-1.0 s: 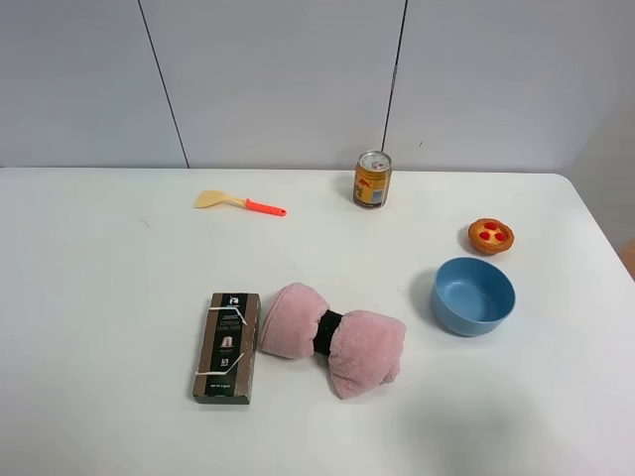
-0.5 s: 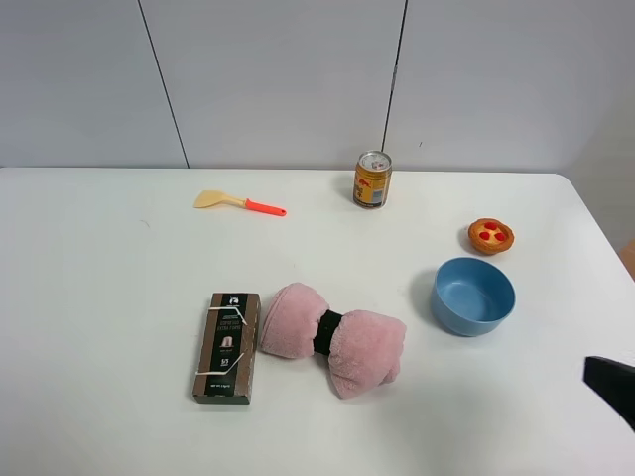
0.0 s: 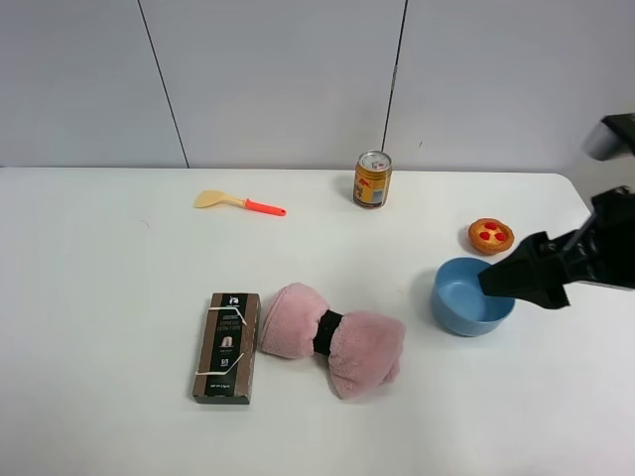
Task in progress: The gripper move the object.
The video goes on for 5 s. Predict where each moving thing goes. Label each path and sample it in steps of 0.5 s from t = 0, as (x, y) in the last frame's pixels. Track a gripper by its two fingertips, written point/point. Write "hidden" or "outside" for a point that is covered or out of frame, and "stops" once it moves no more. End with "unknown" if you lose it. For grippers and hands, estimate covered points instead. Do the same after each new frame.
rolled pink towel with black band: (334, 338) (334, 338) (334, 338) (334, 338) (334, 338) (326, 319) (277, 245) (183, 234) (135, 241) (137, 269) (145, 298)
black robot gripper: (483, 292)/(479, 275) (376, 327)/(373, 316) (362, 343)/(353, 327) (347, 359)/(334, 338) (340, 369)/(320, 349) (344, 345)/(319, 336) (296, 277)/(275, 263) (200, 269)/(185, 249) (144, 275)/(148, 256) (133, 298)/(170, 284) (139, 323)/(184, 308)

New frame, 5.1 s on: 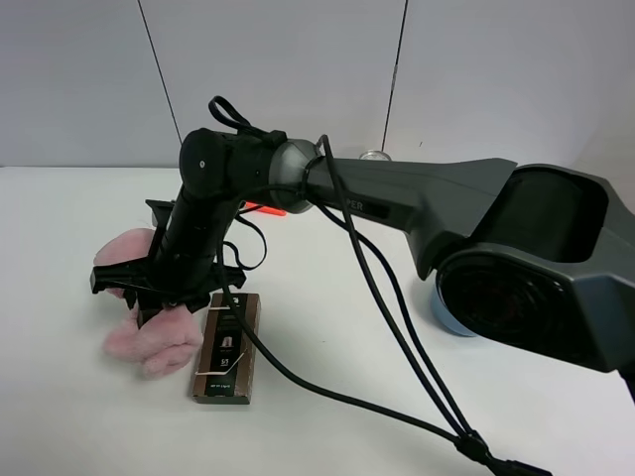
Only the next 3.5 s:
rolled pink towel with black band: (147, 302) (154, 322) (155, 342) stops
black robot gripper: (140, 327)/(187, 311) (133, 332)/(194, 318) (116, 291)/(185, 283) (94, 161)/(176, 151) outside outside outside outside

